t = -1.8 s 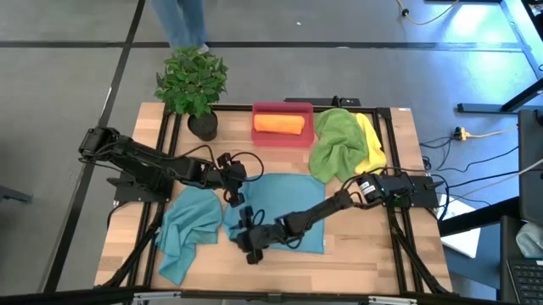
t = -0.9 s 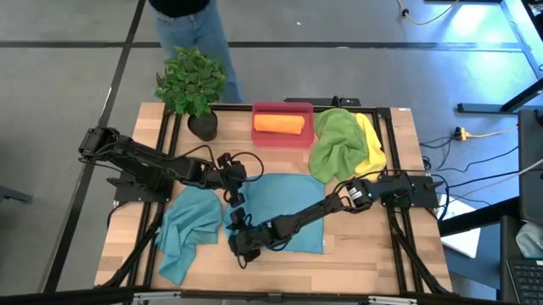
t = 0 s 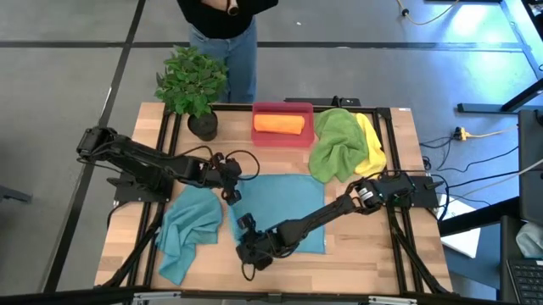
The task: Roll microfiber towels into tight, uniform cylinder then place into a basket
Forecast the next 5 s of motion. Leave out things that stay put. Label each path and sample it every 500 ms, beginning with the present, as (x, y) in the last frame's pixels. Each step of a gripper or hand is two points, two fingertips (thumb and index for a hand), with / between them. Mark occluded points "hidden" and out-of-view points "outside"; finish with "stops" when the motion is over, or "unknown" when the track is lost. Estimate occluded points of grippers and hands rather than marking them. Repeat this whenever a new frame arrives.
blue microfiber towel: (277, 213) (284, 223) (283, 225) (283, 225) (282, 219) (278, 208) (278, 201) (280, 197) stops
human hand: (206, 1)/(202, 3) (202, 0)/(198, 1) (203, 0)/(199, 1) (197, 0)/(193, 2) (192, 3)/(190, 7) (192, 8)/(194, 15) outside outside outside outside outside
robot's left gripper: (240, 179)/(240, 179) (234, 209)/(234, 209) (231, 215)/(231, 215) (232, 213)/(232, 213) (233, 210)/(233, 210) (233, 212)/(233, 212) (239, 215)/(239, 215) (242, 219)/(242, 219) stops
robot's right gripper: (241, 241)/(240, 240) (273, 273)/(273, 273) (289, 258)/(286, 252) (313, 250)/(310, 242) (322, 235)/(322, 232) (316, 208)/(317, 207) (311, 173)/(311, 172) (304, 220)/(304, 216) (305, 233)/(309, 222) (303, 229)/(306, 221) (294, 236)/(295, 229)

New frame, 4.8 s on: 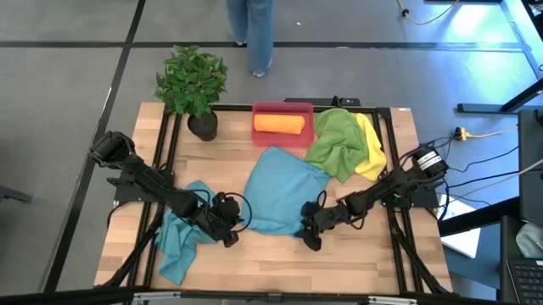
robot's left gripper: (244, 221)/(244, 221) (245, 218)/(245, 218) (243, 213)/(244, 218) (227, 210)/(225, 219) (224, 222)/(221, 230) (235, 226)/(233, 234) (247, 219)/(245, 225) (249, 216)/(245, 221) (248, 216)/(248, 216) stops
robot's right gripper: (294, 236)/(296, 228) (294, 233)/(294, 231) (294, 229)/(294, 228) (295, 228)/(295, 227) (294, 216)/(294, 216) (295, 194)/(295, 193) (297, 180)/(297, 180) (297, 180)/(297, 179) (296, 180)/(297, 179) (291, 190)/(294, 183) (289, 190)/(289, 189)

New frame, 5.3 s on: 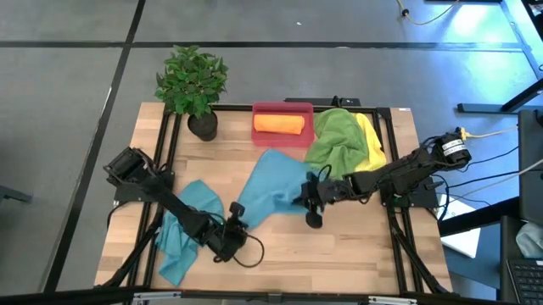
blue microfiber towel: (275, 187) (278, 203) (281, 210) (282, 204) (285, 206) (286, 205) (284, 203) (283, 200) stops
robot's left gripper: (248, 228)/(248, 228) (243, 258)/(243, 258) (244, 203)/(244, 203) (248, 201)/(248, 201) (252, 206)/(252, 206) (256, 185)/(256, 185) (257, 179)/(257, 179) (255, 174)/(255, 174) (253, 168)/(253, 169) (252, 164)/(254, 171) (265, 183)/(267, 191)
robot's right gripper: (291, 206)/(291, 206) (315, 263)/(315, 263) (313, 219)/(313, 218) (315, 211)/(315, 210) (319, 223)/(319, 223) (326, 199)/(326, 199) (321, 194)/(321, 193) (320, 190)/(320, 189) (323, 186)/(323, 185) (322, 184)/(326, 180) (314, 187)/(320, 177)

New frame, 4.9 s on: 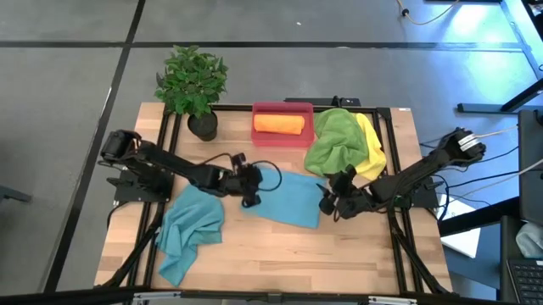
robot's left gripper: (261, 173)/(263, 181) (282, 186)/(283, 195) (271, 196)/(271, 204) (269, 191)/(270, 196) (269, 197)/(269, 198) (266, 213)/(266, 213) (263, 220)/(263, 220) (258, 219)/(258, 219) (247, 207)/(247, 207) (244, 191)/(244, 191) (235, 187)/(235, 187)
robot's right gripper: (316, 184)/(323, 175) (305, 185)/(309, 176) (303, 184)/(305, 181) (299, 189)/(299, 188) (295, 186)/(295, 186) (299, 186)/(299, 185) (310, 184)/(310, 183) (314, 182)/(314, 181) (314, 187)/(315, 187) (312, 211)/(312, 211) (307, 223)/(307, 223)

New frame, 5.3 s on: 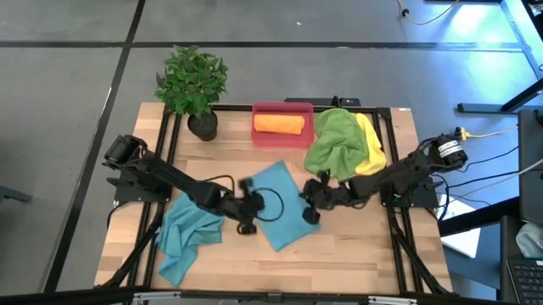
robot's left gripper: (266, 209)/(266, 209) (272, 235)/(272, 235) (274, 238)/(274, 238) (259, 236)/(259, 236) (250, 227)/(250, 227) (259, 225)/(259, 225) (253, 237)/(252, 239) (251, 229)/(247, 236) (254, 229)/(249, 235) (257, 229)/(254, 233) (255, 232)/(255, 232)
robot's right gripper: (298, 195)/(299, 195) (283, 176)/(283, 176) (282, 171)/(282, 171) (288, 171)/(289, 171) (296, 172)/(297, 172) (292, 173)/(292, 173) (293, 195)/(293, 195) (293, 195)/(293, 194) (293, 195)/(293, 194) (293, 195)/(293, 194) (295, 204)/(295, 203)

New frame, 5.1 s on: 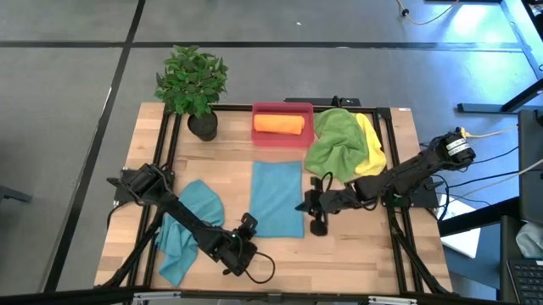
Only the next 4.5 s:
robot's left gripper: (256, 233)/(256, 233) (258, 233)/(258, 233) (258, 226)/(258, 226) (256, 217)/(256, 217) (257, 214)/(257, 214) (257, 214)/(257, 214) (255, 222)/(254, 223) (249, 231)/(246, 239) (248, 230)/(246, 238) (255, 233)/(253, 239)
robot's right gripper: (296, 210)/(296, 210) (301, 238)/(300, 233) (297, 241)/(295, 228) (297, 241)/(295, 227) (292, 239)/(290, 227) (295, 235)/(294, 228) (294, 230)/(294, 229) (292, 225)/(292, 225) stops

